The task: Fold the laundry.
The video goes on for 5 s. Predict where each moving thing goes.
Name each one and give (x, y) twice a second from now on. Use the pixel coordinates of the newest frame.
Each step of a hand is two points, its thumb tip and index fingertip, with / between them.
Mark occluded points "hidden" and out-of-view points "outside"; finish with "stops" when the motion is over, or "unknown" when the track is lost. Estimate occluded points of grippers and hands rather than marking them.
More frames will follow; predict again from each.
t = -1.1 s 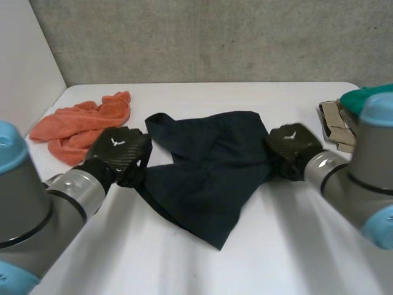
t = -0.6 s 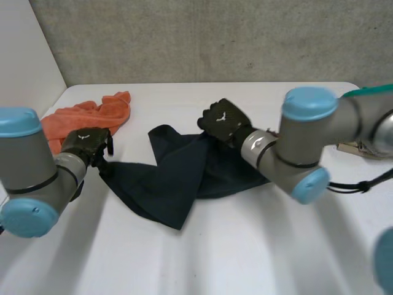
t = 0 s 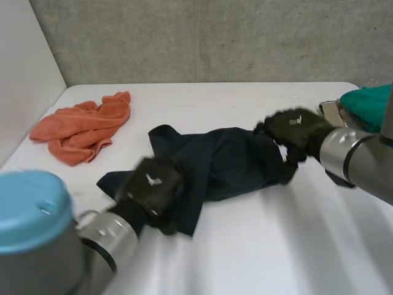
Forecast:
dark navy shorts: (200, 170) (198, 172) (197, 174) (196, 165) (196, 155) (200, 154) (201, 155) (198, 153) (208, 163) (204, 129) (192, 96)
left gloved robot hand: (171, 231)/(183, 200) (147, 197)/(156, 173) (123, 163)/(130, 146) (122, 161)/(129, 146) (127, 166)/(135, 152) (125, 195)/(138, 164) (133, 198)/(141, 171) (128, 184)/(135, 167) (119, 145)/(129, 131) (123, 101)/(130, 89) (120, 91)/(128, 76)
right gloved robot hand: (284, 180)/(257, 134) (289, 166)/(266, 134) (294, 152)/(276, 134) (288, 159)/(273, 145) (280, 171)/(267, 158) (294, 187)/(273, 152) (282, 191)/(264, 164) (279, 176)/(266, 159) (311, 140)/(297, 126) (284, 102)/(274, 90) (278, 88)/(268, 74)

